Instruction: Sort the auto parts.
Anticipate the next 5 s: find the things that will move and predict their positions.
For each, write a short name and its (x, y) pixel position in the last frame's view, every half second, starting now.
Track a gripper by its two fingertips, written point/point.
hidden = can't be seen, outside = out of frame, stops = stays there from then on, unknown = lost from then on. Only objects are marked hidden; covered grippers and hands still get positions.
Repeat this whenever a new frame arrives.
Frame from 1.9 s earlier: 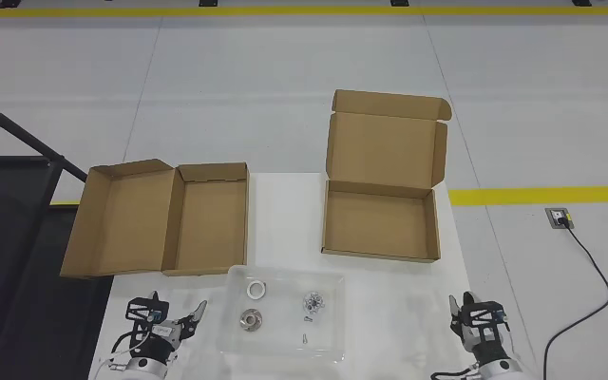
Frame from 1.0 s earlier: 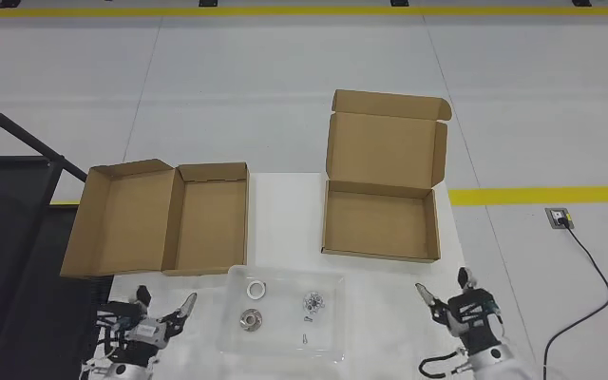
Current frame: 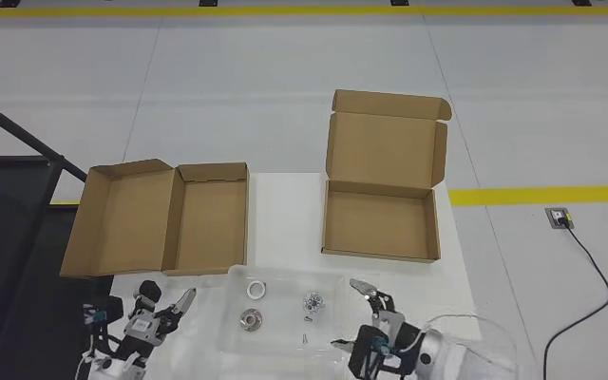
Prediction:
silver cylindrical hub: (313, 303) (313, 303) (313, 303) (313, 303) (313, 303) (314, 302) (316, 293) (320, 272) (325, 252) (330, 232) (344, 223)
right gripper: (332, 343)/(351, 280) (312, 346)/(321, 296) (304, 348)/(304, 298) (305, 344)/(300, 291) (307, 332)/(302, 287) (310, 319)/(306, 289) (313, 303)/(313, 282) (316, 280)/(319, 260) (320, 260)/(327, 242) (324, 239)/(334, 223) (339, 230)/(349, 216)

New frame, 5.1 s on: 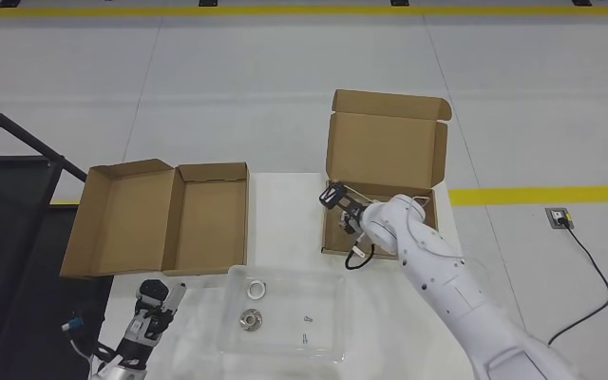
right gripper: (343, 229)/(352, 215) (346, 230)/(356, 216) (336, 233)/(356, 208) (320, 247)/(342, 199) (305, 297)/(315, 244) (303, 314)/(313, 258) (302, 322)/(311, 274) (302, 329)/(308, 290) (301, 334)/(306, 303) (303, 332)/(307, 305) (305, 329)/(308, 308)

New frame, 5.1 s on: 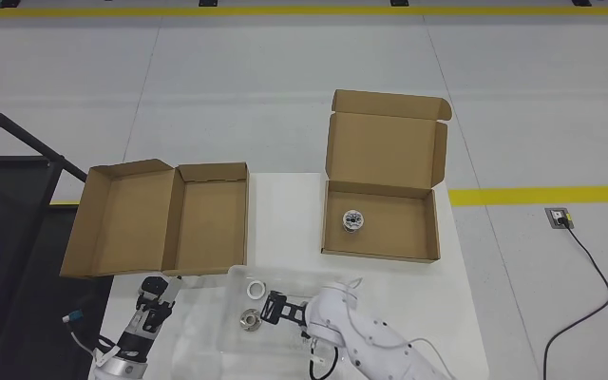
right gripper: (305, 329)/(308, 309) (306, 317)/(309, 309) (320, 290)/(323, 283) (344, 258)/(349, 251) (355, 247)/(363, 238) (366, 236)/(377, 225) (361, 242)/(371, 229) (332, 274)/(337, 257) (303, 307)/(303, 285) (295, 330)/(294, 306) (301, 345)/(301, 319)

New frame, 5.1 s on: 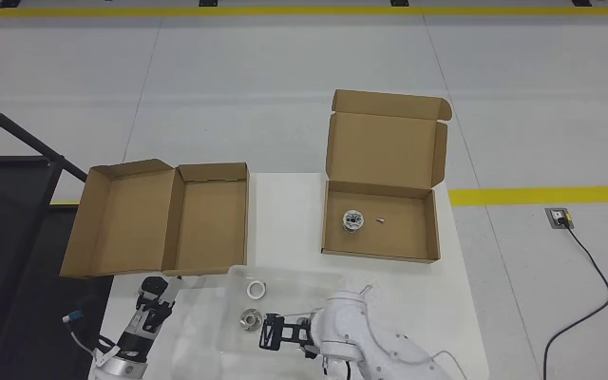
small metal bolt: hidden hidden hidden hidden hidden hidden hidden (319, 258) (343, 237) (368, 215) hidden
right gripper: (302, 348)/(303, 322) (302, 347)/(303, 327) (302, 346)/(303, 332) (302, 343)/(303, 334) (304, 337)/(306, 330) (309, 327)/(311, 320) (309, 302)/(312, 295) (314, 272)/(318, 266) (342, 238)/(346, 234) (370, 219)/(375, 215) (379, 227)/(386, 223)

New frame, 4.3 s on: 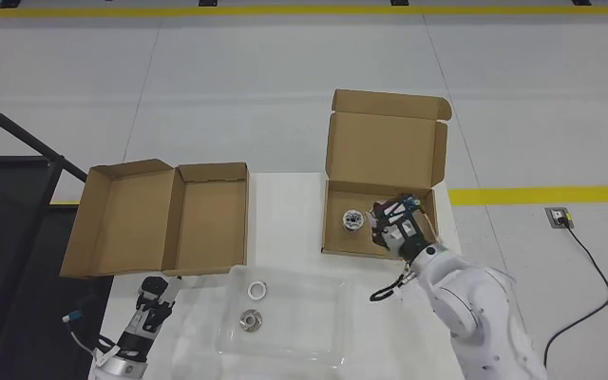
small metal bolt: (368, 215) hidden hidden hidden hidden (389, 236) stops
left gripper: (156, 279)/(180, 277) (156, 279)/(180, 277) (156, 279)/(180, 277) (151, 277)/(171, 274) (146, 275)/(162, 271) (141, 273)/(153, 268) (146, 279)/(149, 273) (151, 286)/(145, 277) (152, 291)/(139, 281) (141, 294)/(125, 279) (141, 298)/(127, 280)
right gripper: (366, 216)/(371, 212) (375, 224)/(382, 220) (385, 232)/(393, 228) (360, 256)/(371, 237) (335, 279)/(350, 246) (311, 303)/(328, 256) (294, 314)/(305, 264) (278, 324)/(282, 272) (264, 333)/(263, 279) (261, 336)/(257, 283) (261, 339)/(255, 286)

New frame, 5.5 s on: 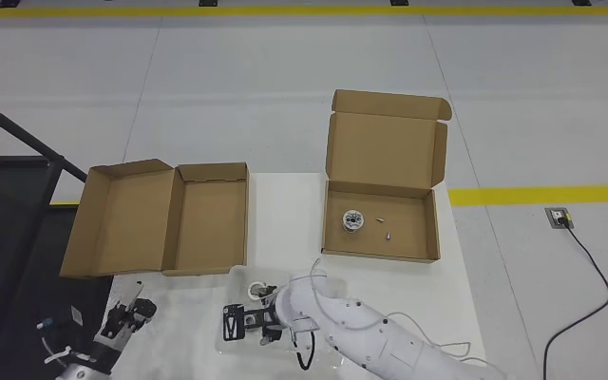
left gripper: (149, 303)/(140, 282) (167, 312)/(162, 292) (185, 320)/(184, 303) (200, 328)/(203, 312) (201, 332)/(206, 317) (202, 333)/(207, 318) (204, 334)/(209, 321) (175, 311)/(160, 299) (157, 307)/(138, 296) (152, 306)/(131, 294) (143, 305)/(118, 291)
right gripper: (261, 343)/(257, 290) (260, 331)/(255, 288) (259, 320)/(254, 286) (257, 310)/(253, 283) (257, 306)/(254, 280) (256, 301)/(252, 276) (255, 297)/(250, 273) (254, 294)/(249, 277) (254, 294)/(249, 277) (250, 299)/(247, 282) (251, 306)/(249, 287)

